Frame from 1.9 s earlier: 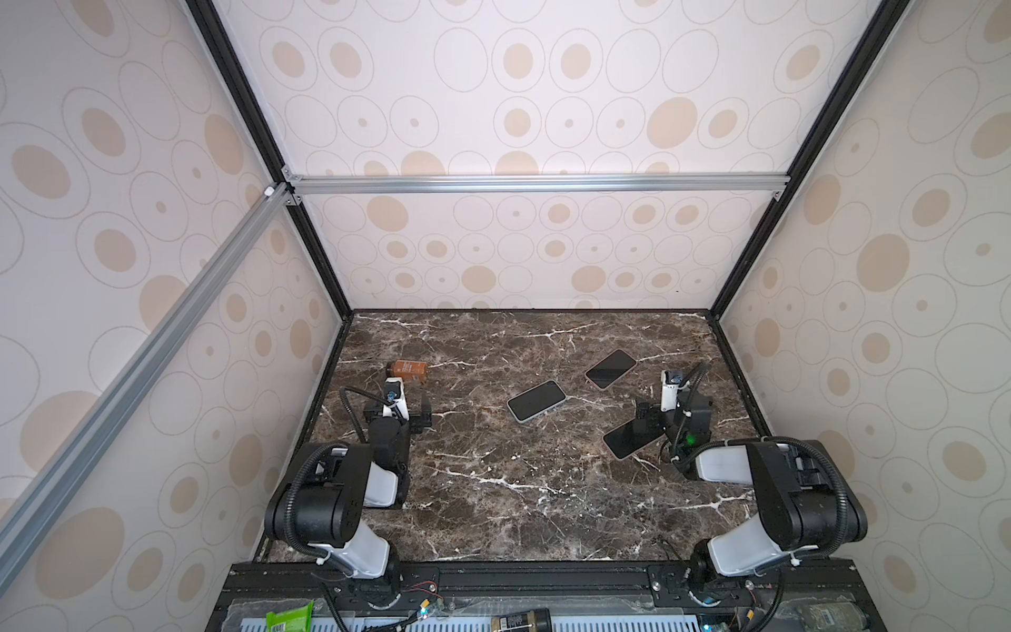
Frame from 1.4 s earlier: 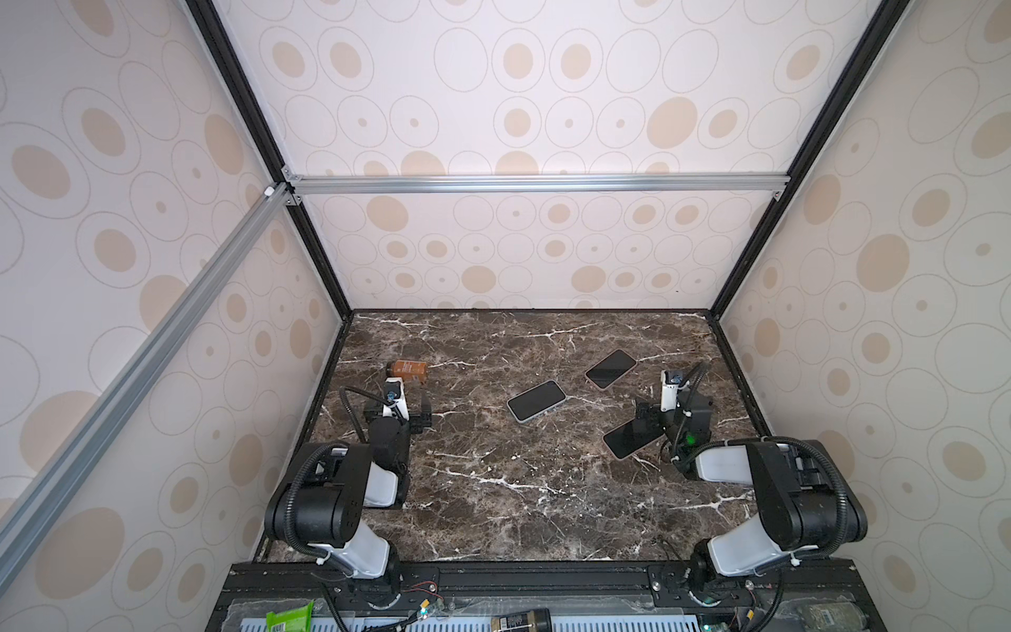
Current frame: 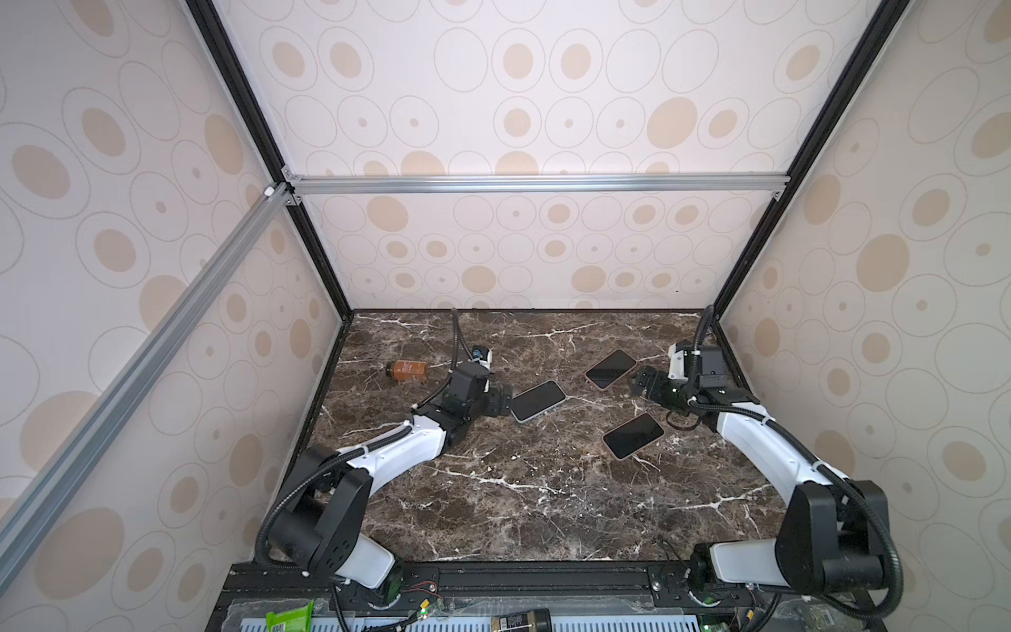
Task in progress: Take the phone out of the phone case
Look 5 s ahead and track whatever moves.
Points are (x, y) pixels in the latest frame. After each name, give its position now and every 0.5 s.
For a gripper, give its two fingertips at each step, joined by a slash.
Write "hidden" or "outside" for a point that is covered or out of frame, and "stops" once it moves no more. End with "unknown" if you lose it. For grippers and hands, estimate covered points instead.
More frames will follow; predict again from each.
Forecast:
black-screen smartphone: (537, 400) (537, 400) (537, 400) (537, 400) (537, 400) (536, 400) (536, 400) (539, 406) (549, 415) (553, 418) (557, 403)
pale blue phone case: (537, 401) (537, 401) (537, 401) (537, 401) (537, 401) (536, 401) (536, 401) (539, 408) (549, 416) (553, 418) (557, 403)
robot's left gripper: (472, 383)/(509, 388) (510, 381)/(541, 398) (520, 388)/(547, 409) (518, 392)/(543, 414) (515, 393)/(538, 416) (518, 397)/(540, 420) (520, 399)/(538, 417) (522, 408)/(543, 420) (534, 421)/(556, 428) stops
robot's right gripper: (629, 380)/(662, 394) (578, 402)/(609, 413) (591, 377)/(624, 386) (593, 382)/(626, 387) (592, 387)/(623, 392) (592, 393)/(622, 398) (596, 395)/(626, 403) (588, 399)/(610, 415) (569, 402)/(583, 418) (557, 403)/(565, 413) (558, 404)/(560, 407)

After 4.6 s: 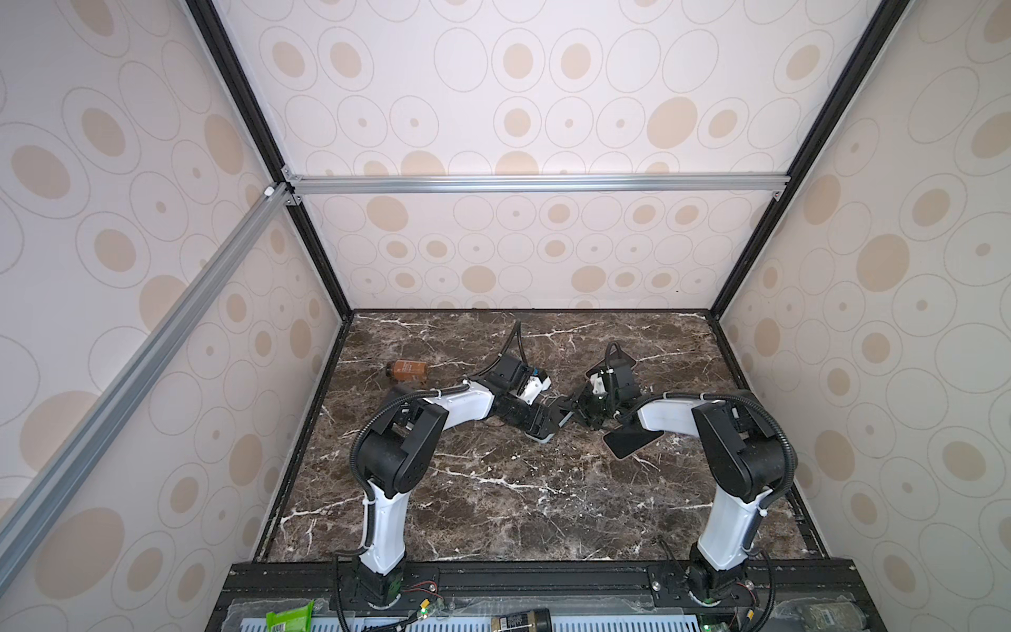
black-screen smartphone: (553, 419) (558, 399) (581, 368) (591, 353) (581, 336) (570, 327) (565, 339) (565, 346) (564, 339) (561, 354) (558, 366)
pale blue phone case: (553, 419) (558, 399) (581, 368) (591, 353) (581, 336) (570, 327) (565, 339) (565, 346) (564, 339) (561, 354) (558, 365)
robot's left gripper: (537, 424)/(558, 431) (537, 415)/(560, 421) (525, 331)/(559, 344) (529, 337)/(556, 355) (534, 340)/(551, 369) (541, 347)/(545, 376) (547, 363)/(547, 376) (548, 365)/(548, 369) (544, 359)/(545, 364) (538, 369)/(540, 374) (533, 379)/(535, 385)
robot's right gripper: (557, 404)/(564, 412) (561, 394)/(563, 397) (588, 348)/(591, 349) (596, 335)/(599, 334) (590, 314)/(591, 312) (588, 305)/(587, 302) (574, 320)/(573, 317) (574, 323)/(572, 317) (585, 335)/(596, 303) (590, 357)/(604, 315) (583, 369)/(586, 333)

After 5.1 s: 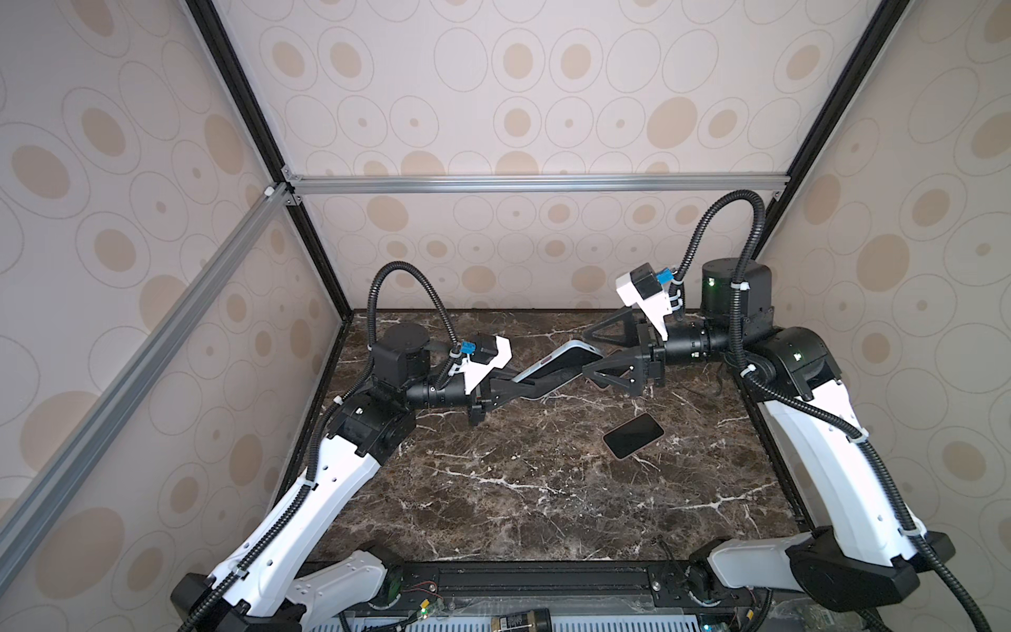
black-screen smartphone: (558, 370) (556, 373) (558, 371) (555, 367) (552, 363) (545, 357) (539, 350) (549, 343) (553, 331) (555, 336) (559, 337)
pale blue phone case: (558, 368) (556, 371) (558, 370) (555, 366) (551, 362) (544, 355) (538, 348) (549, 342) (553, 331) (555, 336) (559, 337)
robot's left gripper: (533, 382)/(535, 388) (537, 386)/(537, 392) (538, 384)/(539, 390) (536, 378)/(537, 384) (531, 372)/(533, 378) (526, 366)/(529, 372) (522, 364)/(524, 369) (531, 358)/(533, 363) (539, 354)/(540, 359) stops
robot's right gripper: (584, 370)/(584, 336) (572, 365)/(570, 341) (567, 361)/(564, 348) (562, 353)/(560, 344) (556, 347)/(555, 338) (552, 341)/(553, 333) (564, 336)/(572, 321) (587, 348)/(601, 319) (568, 369)/(567, 342) (554, 377)/(552, 357) (551, 372)/(551, 364)

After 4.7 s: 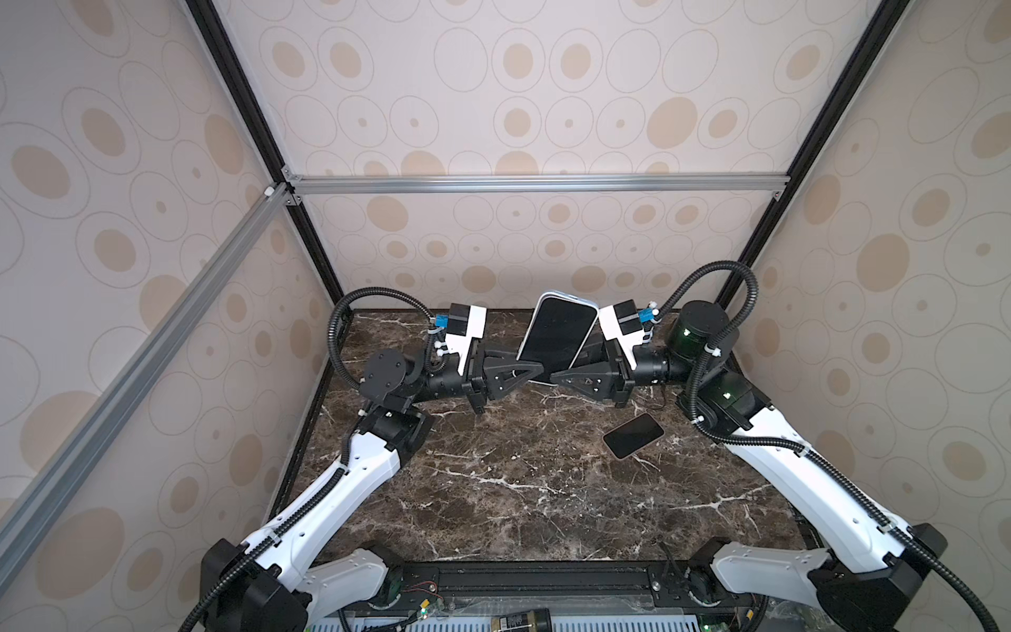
black-screen smartphone: (556, 338) (561, 337) (565, 335) (568, 340) (569, 348) (572, 349) (573, 351) (573, 353) (573, 357) (573, 363) (572, 365)
pale blue phone case: (556, 338) (561, 337) (565, 335) (568, 339) (569, 346) (572, 348) (573, 350) (573, 352) (573, 356) (573, 362) (572, 364)
robot's left gripper: (541, 359)/(541, 365) (541, 361)/(542, 366) (525, 324)/(536, 350) (524, 315)/(545, 346) (538, 321)/(560, 349) (542, 323)/(560, 347) (545, 324)/(561, 345) (548, 326)/(560, 343) (551, 328)/(562, 345) (551, 337)/(562, 356) (546, 340)/(560, 368)
robot's right gripper: (552, 377)/(550, 360) (552, 371)/(551, 365) (558, 366)/(558, 360) (576, 360)/(578, 355) (574, 374)/(576, 369) (576, 373)/(579, 368) (575, 376)/(578, 370) (575, 379)/(577, 374) (574, 383)/(576, 377) stops

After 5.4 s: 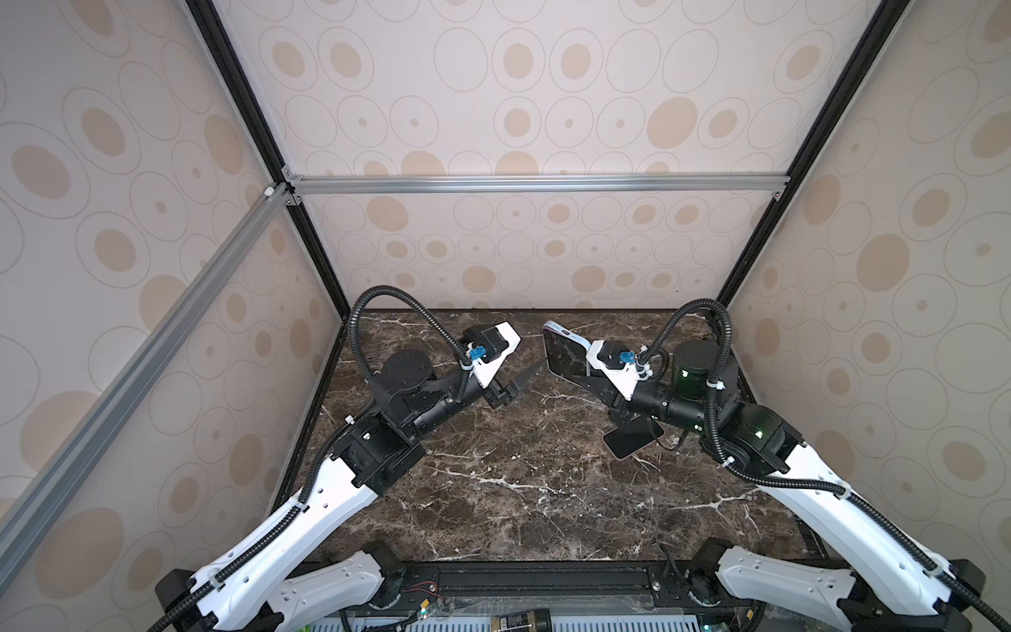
robot's left gripper: (519, 325)/(546, 359) (527, 328)/(545, 353) (533, 332)/(546, 351) (534, 333)/(547, 352) (533, 332)/(547, 352) (533, 332)/(546, 350) (533, 331)/(547, 351) (534, 332)/(548, 351) (537, 331)/(550, 351) (543, 334)/(555, 355) (546, 344)/(555, 364)

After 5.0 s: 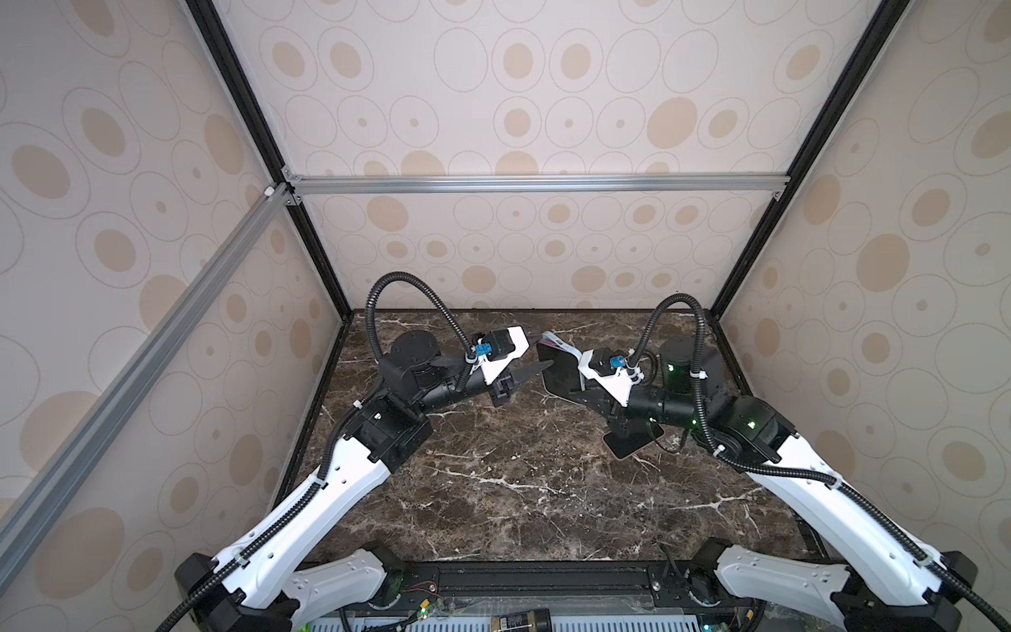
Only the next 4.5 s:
black-screen smartphone: (564, 371) (567, 389) (561, 387) (556, 390) (552, 389) (548, 387) (546, 386) (551, 391) stops
pale blue phone case: (566, 367) (567, 384) (561, 382) (556, 384) (552, 383) (548, 383) (546, 383) (551, 387) stops
robot's left gripper: (546, 344)/(555, 364) (549, 371)/(551, 395) (551, 378)/(551, 399) (548, 379)/(548, 390) (547, 383)/(548, 388) (536, 368)/(537, 371) (546, 386)/(547, 390) (548, 391)/(549, 395) (545, 393)/(546, 397) (544, 400)/(545, 403)
robot's right gripper: (570, 394)/(572, 389) (576, 406)/(577, 400) (563, 404)/(564, 398) (559, 405)/(560, 399) (562, 403)/(563, 396) (572, 393)/(580, 370) (561, 368)/(569, 347) (552, 377)/(558, 359) (552, 379)/(559, 361) (546, 384)/(553, 366)

